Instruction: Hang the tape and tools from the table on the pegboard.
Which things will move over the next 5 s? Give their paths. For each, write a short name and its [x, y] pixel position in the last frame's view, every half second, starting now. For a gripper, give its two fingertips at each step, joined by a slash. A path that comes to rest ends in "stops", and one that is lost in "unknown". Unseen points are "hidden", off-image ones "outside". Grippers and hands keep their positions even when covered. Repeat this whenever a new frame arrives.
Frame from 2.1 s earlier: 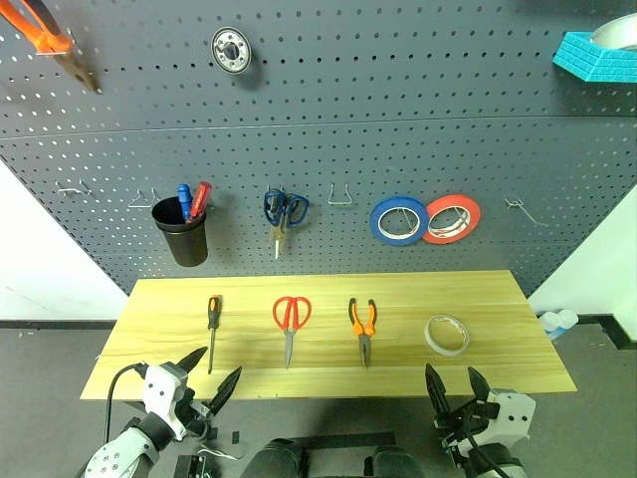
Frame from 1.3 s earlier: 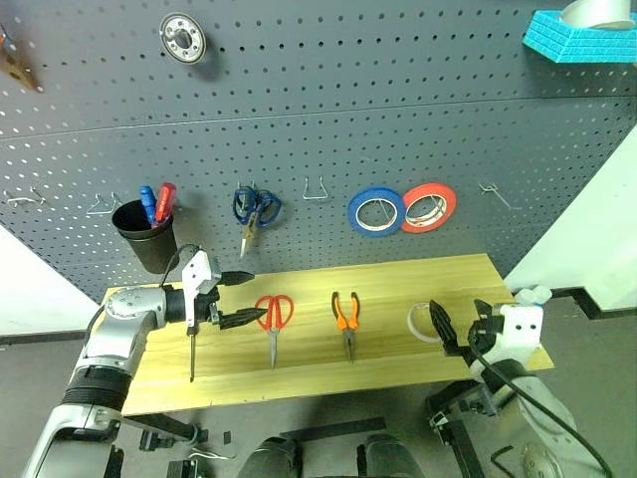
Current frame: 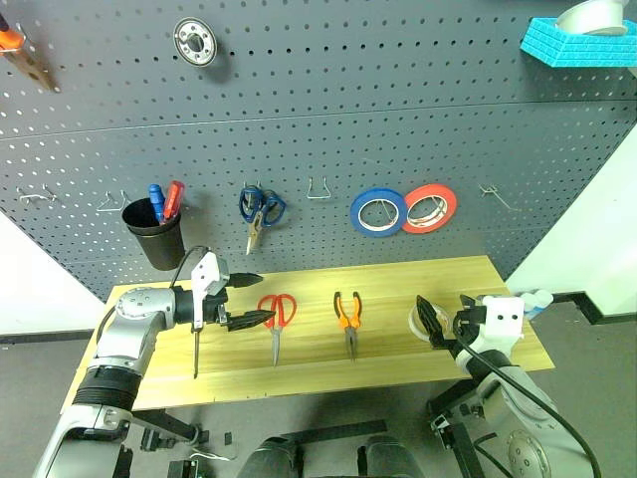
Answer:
white tape roll: [430, 323] [430, 323] [430, 323] [431, 321] [433, 312] [435, 302] [436, 299] [437, 297] [437, 297] [436, 298] [457, 297]
orange and black pliers: [348, 322] [348, 322] [348, 322] [349, 320] [350, 311] [351, 300] stops
left gripper: [264, 278]/[276, 313] [268, 279]/[280, 314] [271, 280]/[283, 315] [274, 282]/[287, 318] [272, 294]/[286, 332] [266, 307]/[282, 346] [265, 309]/[281, 348] [264, 309]/[280, 348] [264, 305]/[279, 344] [264, 296]/[279, 335] [267, 286]/[282, 324]
right gripper: [417, 295]/[461, 294] [417, 289]/[461, 289] [416, 288]/[459, 289] [405, 289]/[448, 287] [401, 298]/[443, 292] [397, 303]/[439, 294] [393, 305]/[435, 294] [391, 306]/[433, 294] [400, 305]/[431, 296] [417, 302]/[422, 300] [437, 299]/[442, 297]

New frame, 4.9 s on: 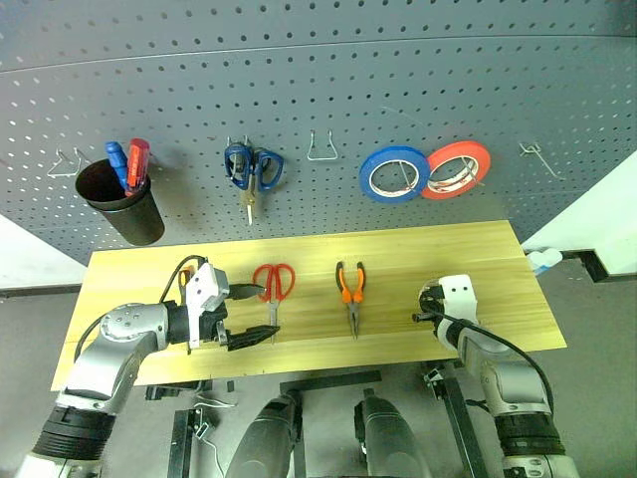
white tape roll: [442, 300] [518, 287] [586, 252] [556, 211] [542, 191] [541, 184] [545, 178] [543, 176] [537, 175] [530, 173] [520, 163]
left gripper: [266, 289]/[281, 328] [274, 274]/[288, 312] [276, 268]/[289, 306] [277, 268]/[290, 306] [279, 259]/[293, 297] [283, 251]/[297, 291] [282, 247]/[296, 289] [281, 244]/[296, 287] [279, 242]/[296, 285] [278, 240]/[296, 283] [282, 220]/[301, 266]
right gripper: [423, 302]/[428, 300] [491, 286]/[497, 284] [546, 242]/[555, 242] [520, 206]/[530, 206] [508, 190]/[519, 190] [508, 184]/[519, 185] [511, 179]/[522, 179] [511, 178]/[522, 178] [506, 176]/[517, 176] [502, 174]/[513, 174] [487, 176]/[538, 180]

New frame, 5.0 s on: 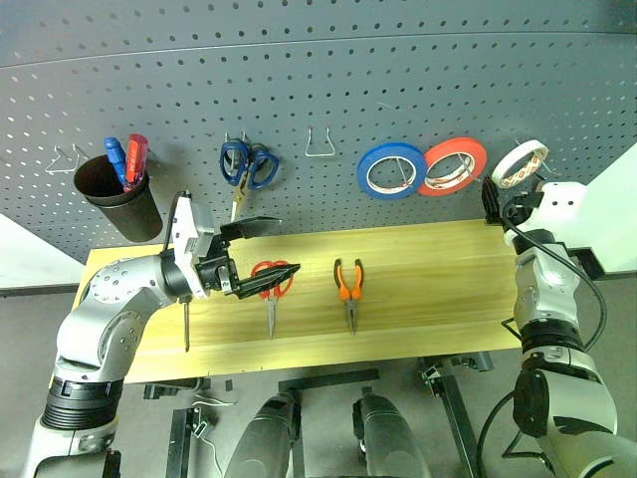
white tape roll: [520, 163] [522, 164] [521, 164] [520, 163] [520, 161] [523, 157] [528, 151] [534, 147] [530, 143] stops
left gripper: [282, 220]/[301, 266] [287, 220]/[308, 269] [283, 231]/[307, 278] [281, 241]/[308, 286] [279, 250]/[309, 294] [276, 258]/[308, 300] [265, 265]/[297, 307] stops
right gripper: [487, 176]/[538, 180] [482, 218]/[530, 213] [439, 247]/[486, 239] [392, 263]/[438, 250] [355, 269]/[398, 255] [338, 272]/[381, 261] [328, 273]/[371, 267] [331, 274]/[372, 269] [331, 275]/[372, 270] [328, 276]/[368, 271] [327, 278]/[367, 273]

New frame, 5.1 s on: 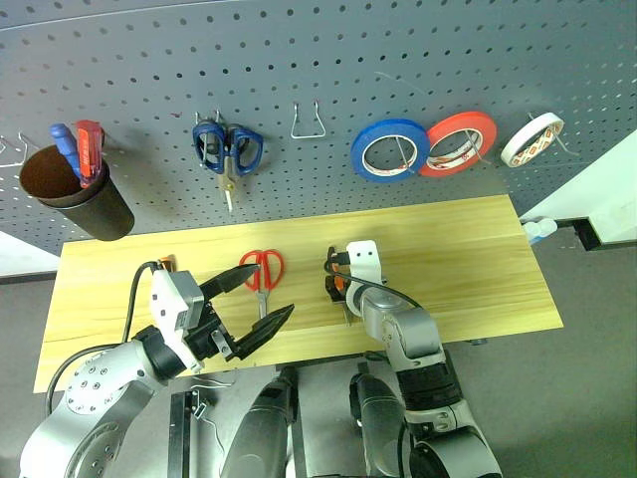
orange and black pliers: [345, 282] [349, 278] [353, 278] [370, 282] [394, 288] [403, 286] [412, 286] [415, 264] [418, 239] [402, 207] [381, 165]
left gripper: [261, 265]/[295, 305] [261, 263]/[294, 303] [261, 262]/[294, 303] [258, 261]/[291, 302] [253, 259]/[286, 300] [253, 251]/[285, 291] [254, 242]/[285, 282] [246, 241]/[277, 283] [237, 241]/[268, 284] [227, 236]/[260, 276] [214, 228]/[251, 264]
right gripper: [326, 278]/[366, 273] [338, 284]/[358, 280] [344, 284]/[362, 279] [361, 288]/[379, 282] [385, 294]/[403, 287] [393, 291]/[412, 284] [400, 291]/[421, 284] [402, 272]/[424, 262] [404, 251]/[428, 237] [386, 223]/[413, 207] [363, 185]/[392, 169]

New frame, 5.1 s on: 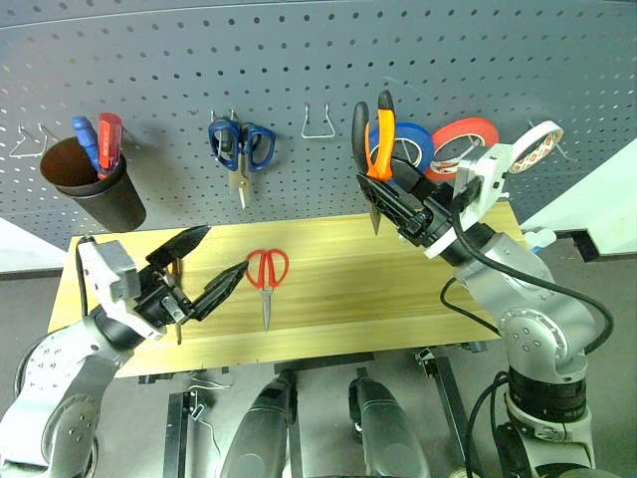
white tape roll: [533, 146] [523, 150] [519, 150] [519, 150] [519, 150] [520, 150] [523, 148] stops
orange and black pliers: [375, 154] [363, 131] [345, 69] [329, 46] [314, 35] [336, 29] [339, 38] [337, 60] [331, 92] [327, 107] [326, 110]
left gripper: [211, 226]/[249, 261] [186, 235]/[226, 263] [182, 236]/[223, 265] [183, 241]/[222, 270] [183, 247]/[221, 276] [176, 242]/[216, 274] [175, 241]/[215, 274] [176, 238]/[216, 271] [177, 237]/[216, 270] [181, 239]/[219, 272] [187, 239]/[223, 273]
right gripper: [357, 174]/[386, 158] [346, 155]/[378, 135] [324, 92]/[360, 75] [305, 63]/[344, 51] [289, 44]/[329, 37] [311, 29]/[355, 28] [314, 38]/[356, 38] [312, 66]/[353, 65] [304, 82]/[353, 80] [300, 90]/[354, 86] [303, 104]/[357, 98]

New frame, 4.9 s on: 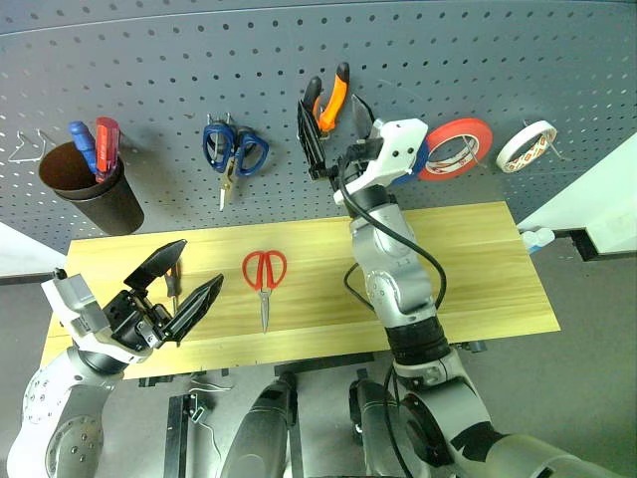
white tape roll: [527, 146] [527, 146] [529, 147] [530, 149] [536, 154] [530, 158] [527, 160] stops
orange and black pliers: [325, 110] [326, 113] [327, 113] [331, 116] [342, 116] [342, 121] stops
left gripper: [186, 240]/[223, 274] [189, 234]/[225, 268] [194, 236]/[228, 270] [187, 276]/[221, 298] [211, 269]/[253, 286] [225, 291]/[270, 296] [238, 301]/[282, 303] [240, 302]/[286, 303] [243, 303]/[290, 304] [248, 302]/[287, 303] [263, 301]/[272, 301]
right gripper: [300, 100]/[353, 95] [318, 122]/[371, 113] [352, 169]/[403, 147] [367, 287]/[404, 254] [378, 309]/[409, 269] [375, 305]/[408, 266] [374, 306]/[408, 266] [377, 311]/[411, 269] stops

